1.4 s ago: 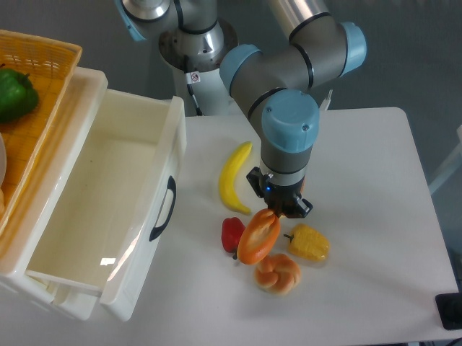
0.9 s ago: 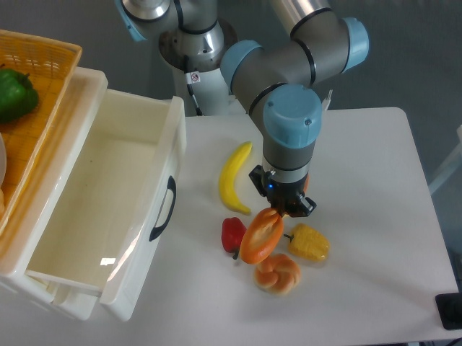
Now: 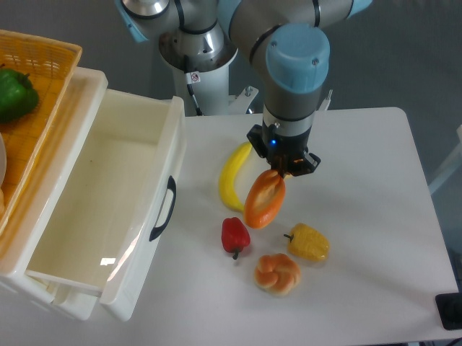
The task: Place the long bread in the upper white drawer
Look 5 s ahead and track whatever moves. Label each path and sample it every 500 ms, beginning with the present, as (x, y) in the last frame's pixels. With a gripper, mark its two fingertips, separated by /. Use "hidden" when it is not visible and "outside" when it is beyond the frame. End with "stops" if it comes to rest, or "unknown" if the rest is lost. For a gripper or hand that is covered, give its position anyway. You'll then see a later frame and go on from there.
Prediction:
long orange bread: (275, 185) (239, 165) (203, 145) (170, 130) (151, 136) (137, 148) (127, 164) (118, 178) (119, 179) (120, 203) (120, 221)
gripper: (280, 174)/(280, 174) (254, 137)/(254, 137) (206, 127)/(206, 127) (166, 121)/(166, 121) (151, 123)/(151, 123) (134, 143)/(134, 143) (126, 150)/(126, 150) (120, 171)/(115, 169) (136, 174)/(107, 164) (140, 173)/(104, 160) (141, 173)/(103, 159)

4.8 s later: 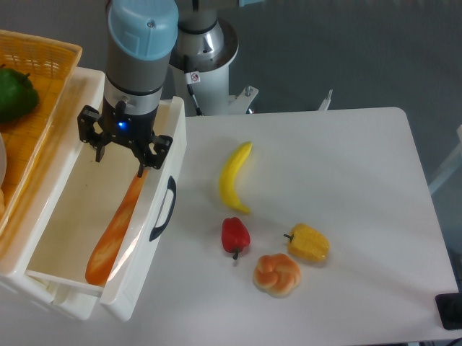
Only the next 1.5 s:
gripper: (141, 173)/(103, 159) (168, 176)/(129, 162) (232, 178)/(183, 164) (287, 201)/(243, 185)

